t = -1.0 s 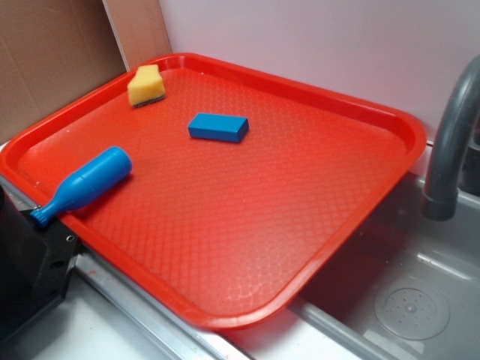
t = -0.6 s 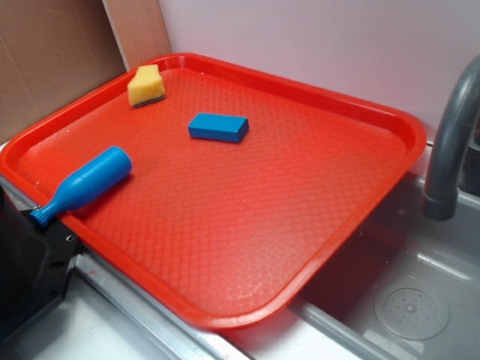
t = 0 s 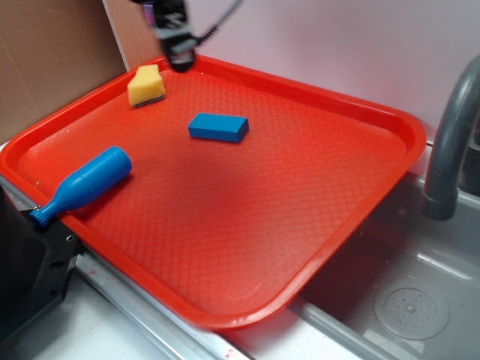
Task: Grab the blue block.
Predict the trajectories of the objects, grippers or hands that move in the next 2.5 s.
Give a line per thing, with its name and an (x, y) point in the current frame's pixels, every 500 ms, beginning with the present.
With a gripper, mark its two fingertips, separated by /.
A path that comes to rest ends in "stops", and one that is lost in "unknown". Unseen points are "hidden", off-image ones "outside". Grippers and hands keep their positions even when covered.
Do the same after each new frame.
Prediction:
blue rectangular block: (218, 128) (218, 128) (218, 129) (184, 99) (128, 45) (84, 2)
robot's right gripper: (171, 45)/(188, 75) (237, 80)/(227, 106) (230, 120)/(214, 149) (222, 140)/(213, 163) (169, 79)/(171, 106) outside/(120, 0)

